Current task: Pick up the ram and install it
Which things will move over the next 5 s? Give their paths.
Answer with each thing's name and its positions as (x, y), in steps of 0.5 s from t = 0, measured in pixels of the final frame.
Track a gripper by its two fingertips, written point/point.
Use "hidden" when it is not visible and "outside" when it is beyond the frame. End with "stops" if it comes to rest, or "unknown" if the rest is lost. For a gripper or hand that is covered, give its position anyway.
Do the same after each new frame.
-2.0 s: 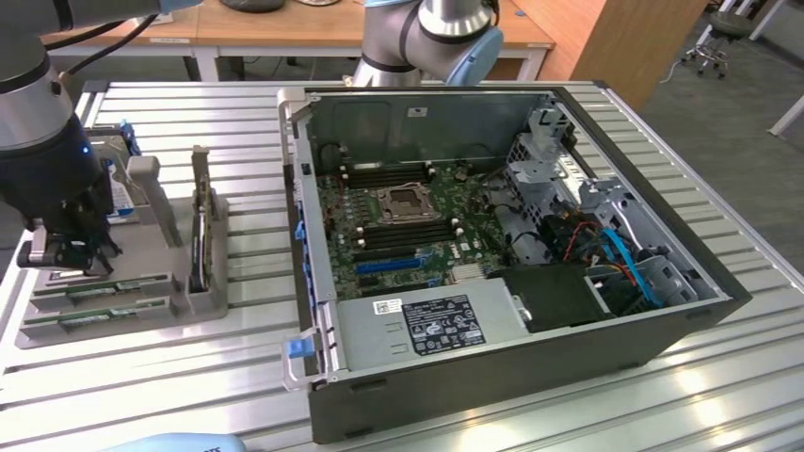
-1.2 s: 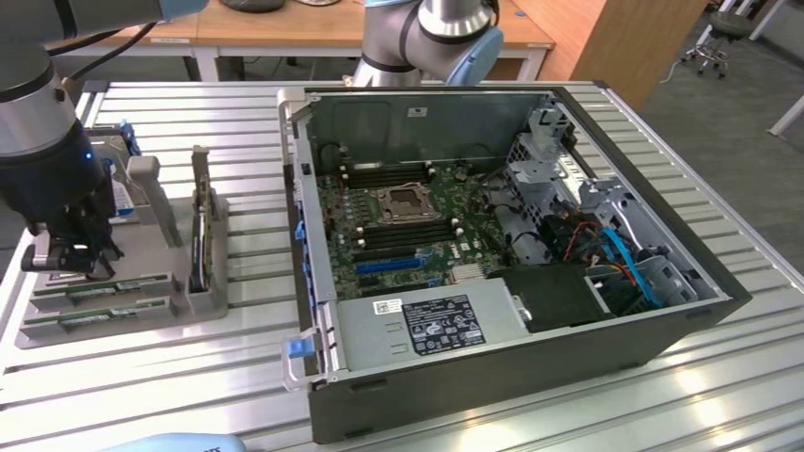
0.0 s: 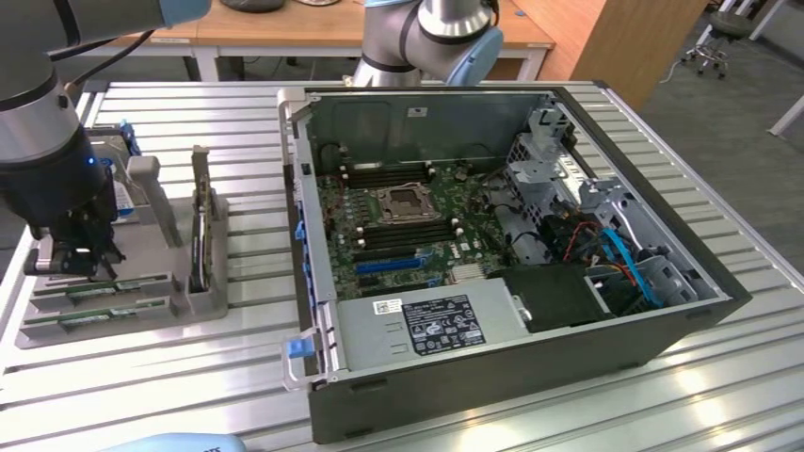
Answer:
black robot gripper: (114, 279)/(117, 265) (114, 285)/(116, 270) (113, 289)/(116, 275) (112, 291)/(115, 277) (111, 293)/(113, 279) stops

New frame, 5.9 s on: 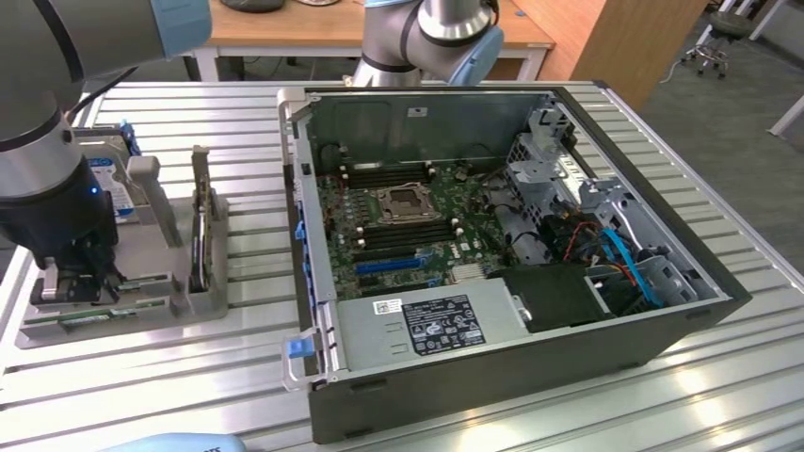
black robot gripper: (114, 301)/(117, 288) (114, 302)/(117, 288) (114, 303)/(117, 289) (115, 304)/(118, 290) (116, 306)/(118, 292) (117, 309)/(119, 295) (118, 311)/(120, 297) stops

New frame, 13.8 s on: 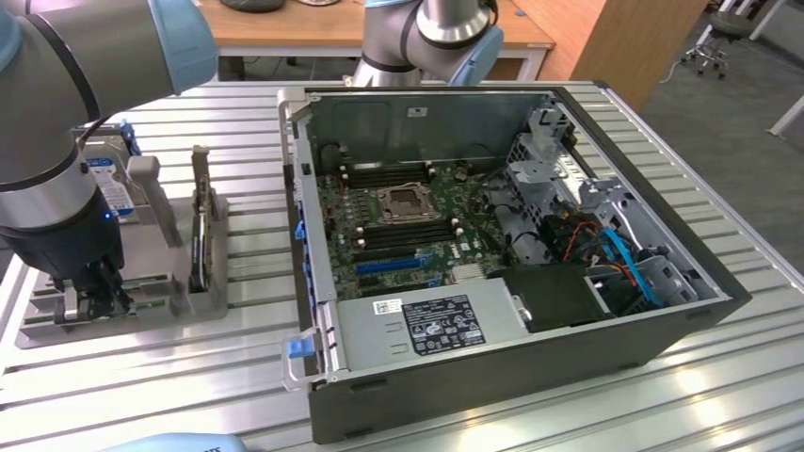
green RAM stick: (97, 315) (97, 314) (96, 313) (94, 311) (93, 310) (91, 308) (89, 306) (86, 302) (83, 299) (79, 295) (76, 291)
black robot gripper: (118, 313)/(119, 309) (117, 313)/(118, 309) (116, 312)/(117, 308) (114, 310)/(116, 306) (113, 309)/(115, 305) (111, 307)/(112, 303) (109, 305)/(111, 301) (106, 301)/(107, 297) (103, 297)/(104, 294) (100, 294)/(102, 290) (97, 290)/(98, 286)

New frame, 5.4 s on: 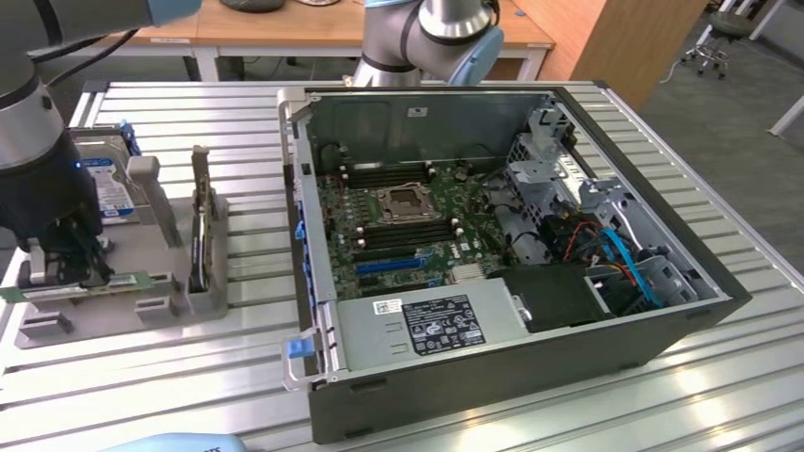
green RAM stick: (73, 288) (68, 283) (63, 277) (58, 271) (52, 264) (46, 257) (39, 249) (31, 240) (24, 231) (18, 222) (12, 213)
black robot gripper: (94, 286)/(95, 282) (90, 281)/(92, 277) (86, 275)/(87, 271) (81, 268)/(83, 264) (77, 261)/(78, 258) (72, 255)/(73, 251) (65, 246)/(67, 243) (58, 237)/(60, 234) (51, 228)/(53, 224) (45, 219)/(46, 216) (39, 211)/(40, 207)

